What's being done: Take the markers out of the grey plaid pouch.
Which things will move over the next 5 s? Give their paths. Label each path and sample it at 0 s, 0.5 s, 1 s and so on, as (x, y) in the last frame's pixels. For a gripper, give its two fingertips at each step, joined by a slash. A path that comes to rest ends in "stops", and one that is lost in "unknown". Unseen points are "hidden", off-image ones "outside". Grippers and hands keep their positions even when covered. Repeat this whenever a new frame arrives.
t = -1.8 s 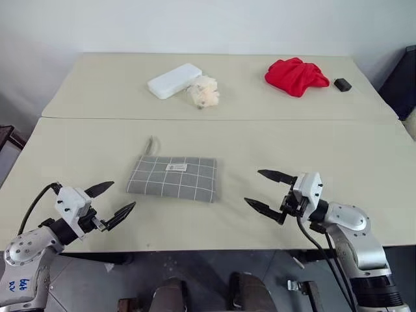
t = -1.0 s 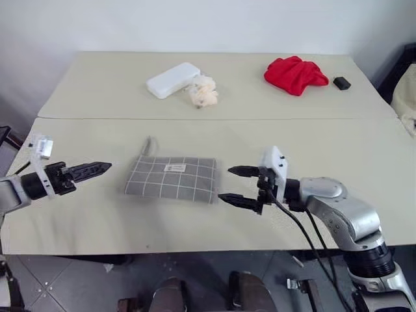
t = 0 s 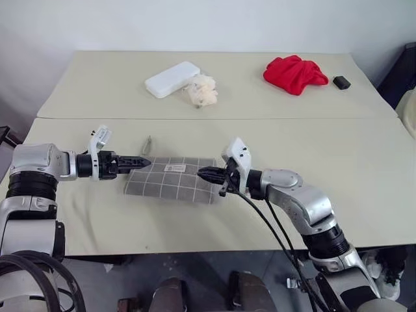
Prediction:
grey plaid pouch: (173, 178) (173, 183) (174, 187) (175, 193) (178, 195) (178, 200) (178, 206) (181, 189) (187, 158) (204, 157) (213, 161)
left gripper: (151, 162)/(146, 166) (158, 169)/(153, 172) (160, 177)/(155, 180) (159, 185)/(155, 188) (161, 187)/(157, 189) (159, 193)/(156, 196) (158, 200)/(154, 202) (161, 186)/(159, 188) (168, 160)/(170, 162) (185, 161)/(188, 164) (195, 168)/(198, 172)
right gripper: (198, 170)/(197, 174) (202, 181)/(200, 183) (205, 190)/(204, 192) (209, 197)/(209, 199) (216, 200)/(216, 202) (220, 202)/(220, 204) (225, 204)/(225, 206) (234, 189)/(233, 198) (248, 163)/(246, 184) (225, 146)/(214, 163) (207, 157)/(191, 172)

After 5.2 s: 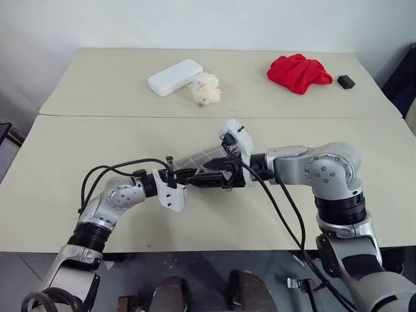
grey plaid pouch: (214, 162) (214, 162) (213, 161) (214, 162) (214, 164) (214, 166) (214, 168) (214, 170) (207, 169) (210, 172) (214, 158)
left gripper: (198, 169)/(200, 173) (197, 169)/(199, 174) (196, 170)/(198, 174) (196, 170)/(198, 175) (196, 172)/(199, 176) (197, 173)/(200, 177) (195, 177)/(198, 180) (194, 181)/(196, 183) (185, 184)/(188, 185) (185, 183)/(188, 184) (189, 166)/(191, 167)
right gripper: (203, 165)/(186, 180) (198, 166)/(188, 175) (194, 168)/(190, 170) (194, 168)/(191, 170) (188, 174)/(186, 177) (187, 177)/(185, 180) (211, 156)/(209, 158) (235, 134)/(233, 136) (274, 109)/(272, 112) (286, 128)/(284, 133) (299, 147)/(295, 156)

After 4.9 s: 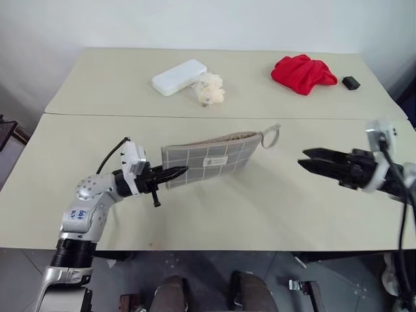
grey plaid pouch: (211, 159) (228, 157) (231, 170) (232, 169) (239, 169) (246, 168) (248, 168) (246, 167) (243, 169) (234, 173) (241, 185)
left gripper: (186, 166)/(188, 168) (200, 164)/(203, 166) (207, 177)/(211, 181) (209, 177)/(213, 181) (215, 174)/(218, 179) (221, 171)/(224, 177) (223, 169)/(226, 175) (220, 170)/(224, 176) (218, 176)/(220, 183) (213, 185)/(214, 190) (218, 193)/(219, 198)
right gripper: (302, 151)/(298, 162) (284, 129)/(282, 132) (250, 158)/(248, 161) (252, 158)/(251, 161) (246, 162)/(246, 166) (240, 166)/(240, 171) (236, 166)/(236, 173) (234, 164)/(233, 177) (231, 163)/(230, 181) (223, 167)/(223, 185) (231, 180)/(235, 197)

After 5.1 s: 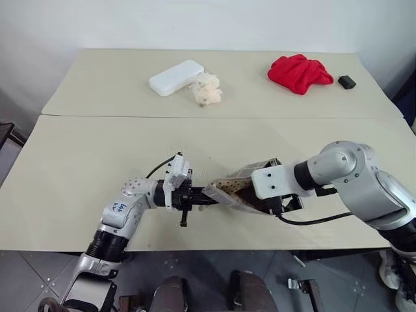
grey plaid pouch: (243, 188) (233, 175) (228, 174) (226, 176) (226, 175) (221, 177) (224, 183) (231, 187) (230, 189) stops
green highlighter marker: hidden hidden hidden hidden hidden (232, 179) (233, 171) (240, 150) (248, 153) (244, 162) (229, 183)
left gripper: (219, 194)/(220, 200) (207, 179)/(209, 183) (209, 186)/(211, 189) (210, 189)/(213, 192) (211, 189)/(214, 191) (203, 185)/(206, 187) (203, 192)/(206, 194) (205, 190)/(207, 191) (203, 191)/(206, 192) stops
right gripper: (234, 183)/(239, 200) (223, 170)/(223, 185) (218, 172)/(218, 186) (214, 178)/(217, 187) (218, 179)/(220, 186) (227, 177)/(228, 183) (228, 168)/(224, 185) (230, 148)/(232, 161) (239, 151)/(240, 161) (239, 154)/(239, 163) (239, 148)/(239, 161)

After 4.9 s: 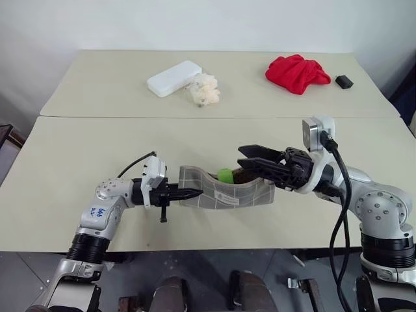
grey plaid pouch: (227, 189) (229, 183) (225, 182) (224, 176) (231, 171) (234, 170) (232, 166) (230, 165) (229, 167) (228, 170) (221, 173)
green highlighter marker: (229, 184) (231, 178) hidden hidden hidden hidden hidden hidden hidden (229, 178) (237, 166)
left gripper: (201, 190)/(203, 192) (202, 188)/(205, 189) (197, 187)/(200, 189) (196, 177)/(200, 180) (205, 174)/(209, 177) (211, 174)/(215, 178) (210, 175)/(213, 179) (207, 176)/(210, 181) (205, 178)/(208, 183) (203, 179)/(205, 184) (199, 177)/(202, 179)
right gripper: (238, 149)/(237, 161) (244, 147)/(245, 158) (255, 143)/(255, 171) (240, 158)/(241, 183) (231, 162)/(232, 171) (224, 170)/(224, 176) (220, 165)/(220, 177) (217, 165)/(217, 178) (217, 169)/(219, 179) (218, 172)/(221, 180) (216, 156)/(217, 167)

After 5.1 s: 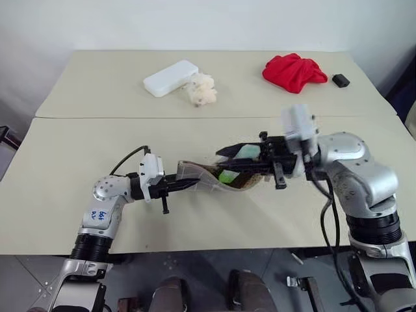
grey plaid pouch: (221, 174) (227, 179) (235, 185) (235, 179) (235, 177) (232, 176) (228, 171) (228, 172) (223, 176) (220, 178) (221, 179)
green highlighter marker: (239, 164) (311, 150) (324, 184) (314, 183) (314, 183) (314, 183) (314, 183) hidden hidden hidden hidden
left gripper: (198, 177)/(201, 179) (196, 187)/(198, 189) (204, 190)/(207, 192) (204, 184)/(207, 186) (205, 183)/(208, 185) (208, 182)/(211, 185) (208, 183)/(211, 185) (208, 184)/(211, 186) (204, 188)/(207, 190) (201, 189)/(204, 192) (201, 190)/(204, 194)
right gripper: (215, 153)/(216, 164) (292, 131)/(290, 136) (326, 175)/(312, 185) (308, 135)/(298, 155) (241, 164)/(240, 170) (223, 173)/(224, 180) (216, 171)/(217, 180) (213, 174)/(215, 186) (208, 179)/(212, 190) (201, 181)/(206, 192) (203, 184)/(206, 191)

